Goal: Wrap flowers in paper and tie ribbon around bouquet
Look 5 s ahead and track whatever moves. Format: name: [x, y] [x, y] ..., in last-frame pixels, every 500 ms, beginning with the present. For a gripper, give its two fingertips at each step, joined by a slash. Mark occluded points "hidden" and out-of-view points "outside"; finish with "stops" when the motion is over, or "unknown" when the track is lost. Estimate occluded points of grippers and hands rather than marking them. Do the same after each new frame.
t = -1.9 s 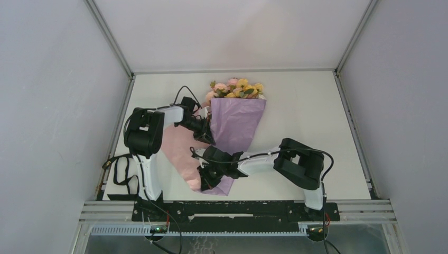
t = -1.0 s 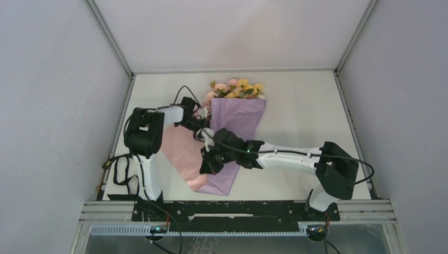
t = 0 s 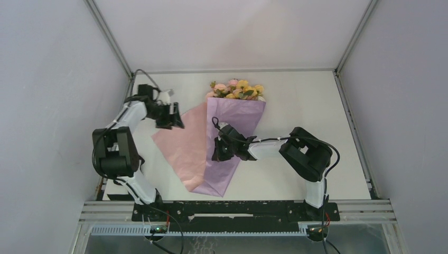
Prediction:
purple and pink wrapping paper: [211, 142] [214, 142] [216, 142] [220, 142] [225, 142] [228, 141] [229, 139] stops
robot's left gripper: [174, 129]/[185, 128] [155, 140]/[170, 136] [180, 142]/[186, 140] [195, 139]/[195, 139] [212, 134]/[212, 134] [221, 131]/[221, 131] [225, 135]/[225, 135] [226, 136]/[226, 136] [232, 138]/[232, 138] [235, 142]/[235, 142] [237, 141]/[237, 141]
robot's right gripper: [213, 159]/[213, 159] [213, 160]/[213, 160] [214, 160]/[214, 160] [215, 160]/[215, 160] [215, 161]/[215, 161] [216, 162]/[216, 162] [221, 157]/[221, 157] [250, 146]/[257, 149] [240, 148]/[240, 148] [237, 149]/[238, 149] [248, 144]/[251, 144]

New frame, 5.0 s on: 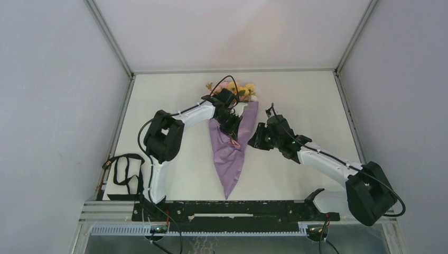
robot's left gripper: [237, 141]/[237, 141] [238, 141]/[238, 141] [238, 141]/[238, 141] [237, 140]/[237, 140] [233, 118]/[239, 124] [236, 154]/[237, 157] [245, 169]/[245, 178] stops
robot's right gripper: [249, 143]/[252, 144] [249, 147]/[255, 147] [238, 149]/[247, 148] [240, 152]/[240, 152] [245, 155]/[245, 155] [247, 155]/[247, 155] [253, 153]/[253, 154] [265, 132]/[270, 134] [256, 124]/[262, 127] [262, 118]/[262, 118] [268, 123]/[268, 123]

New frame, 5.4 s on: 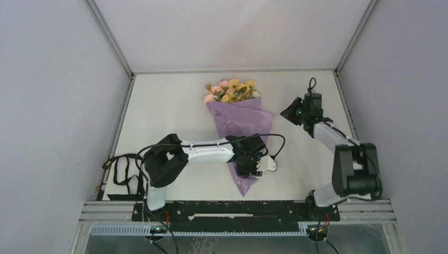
robot's left gripper: [247, 167]/[246, 176] [247, 167]/[246, 176] [246, 167]/[244, 178] [241, 184]/[236, 197] [233, 178]/[232, 184] [239, 195]/[237, 199] [238, 193]/[237, 197] [238, 193]/[237, 197] [237, 192]/[236, 198] [198, 137]/[203, 148] [139, 163]/[151, 164]
robot's right gripper: [282, 113]/[285, 115] [258, 128]/[258, 128] [251, 136]/[251, 136] [250, 134]/[250, 134] [249, 133]/[249, 133] [249, 133]/[249, 133] [258, 125]/[265, 128] [250, 129]/[259, 134] [246, 132]/[246, 132] [247, 134]/[247, 134] [247, 136]/[247, 136]

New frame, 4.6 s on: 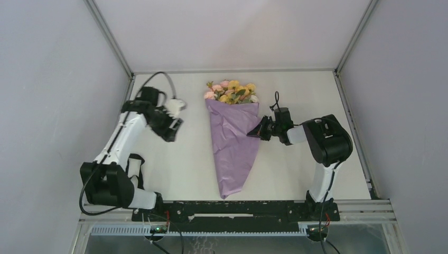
purple and pink wrapping paper: [233, 140] [234, 141] [234, 141] [245, 139] [246, 137] [242, 133] [236, 127] [232, 126] [228, 129] [225, 132] [220, 135]
pink and yellow flower bunch: [230, 95] [231, 95] [232, 95] [234, 95] [234, 92] [232, 89] [230, 86] [227, 85] [224, 88] [221, 90] [217, 92]
black ribbon: [124, 175] [124, 175] [126, 175] [157, 155] [174, 161] [181, 167] [183, 170] [185, 171] [188, 172] [190, 174] [193, 174]
robot's left gripper: [166, 132]/[175, 140] [142, 168]/[152, 169] [148, 166]/[148, 166] [178, 118]/[178, 118] [215, 187]/[215, 187] [249, 201]/[249, 201] [256, 198]/[256, 198] [268, 174]/[268, 174] [260, 177]/[254, 186] [213, 177]/[206, 190] [152, 157]/[163, 172]
robot's right gripper: [247, 134]/[247, 134] [248, 136]/[248, 136] [249, 135]/[249, 135] [259, 130]/[259, 130] [261, 126]/[261, 126] [250, 118]/[250, 118] [247, 112]/[247, 112] [241, 114]/[241, 114] [240, 117]/[240, 117] [235, 120]/[235, 120] [227, 123]/[227, 123]

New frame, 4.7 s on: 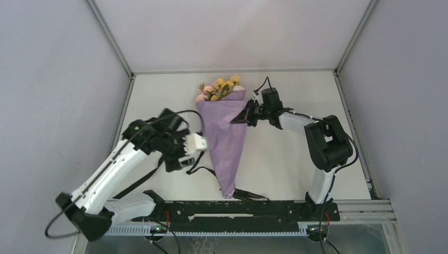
purple and pink wrapping paper: [223, 134] [217, 137] [217, 142] [218, 143] [219, 145] stops
black ribbon: [192, 175] [194, 173] [193, 173] [201, 173] [209, 172] [214, 171] [214, 169] [214, 168] [214, 165] [215, 162] [213, 161]
robot's left gripper: [179, 150]/[182, 169] [150, 158]/[163, 169] [157, 160]/[157, 160] [172, 142]/[172, 142] [218, 147]/[218, 147] [222, 156]/[222, 156] [223, 156]/[223, 156] [223, 156]/[223, 156] [222, 156]/[222, 156] [223, 154]/[223, 154] [221, 149]/[221, 149]
robot's right gripper: [231, 122]/[231, 122] [224, 123]/[224, 123] [227, 129]/[227, 129] [230, 133]/[230, 133] [231, 136]/[232, 137] [247, 141]/[253, 142] [264, 188]/[274, 188] [265, 197]/[270, 197] [284, 152]/[284, 152] [242, 141]/[242, 141] [219, 162]/[219, 162]

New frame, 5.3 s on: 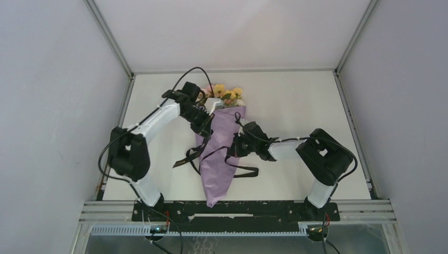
black ribbon: [211, 159] [218, 165] [216, 166] [214, 166] [214, 166] [214, 164] [214, 161] [215, 158] stops
robot's left gripper: [211, 139]/[211, 139] [206, 183]/[206, 183] [219, 158]/[219, 165] [202, 137]/[206, 151] [208, 136]/[210, 152] [207, 146]/[207, 154] [207, 130]/[207, 130] [203, 122]/[203, 122] [205, 120]/[205, 120] stops
robot's right gripper: [227, 154]/[227, 154] [217, 142]/[217, 142] [216, 144]/[216, 144] [216, 145]/[216, 145] [215, 146]/[215, 146] [214, 143]/[214, 143] [216, 150]/[216, 150] [215, 155]/[216, 155] [223, 132]/[224, 133] [218, 128]/[220, 128] [204, 139]/[208, 139]

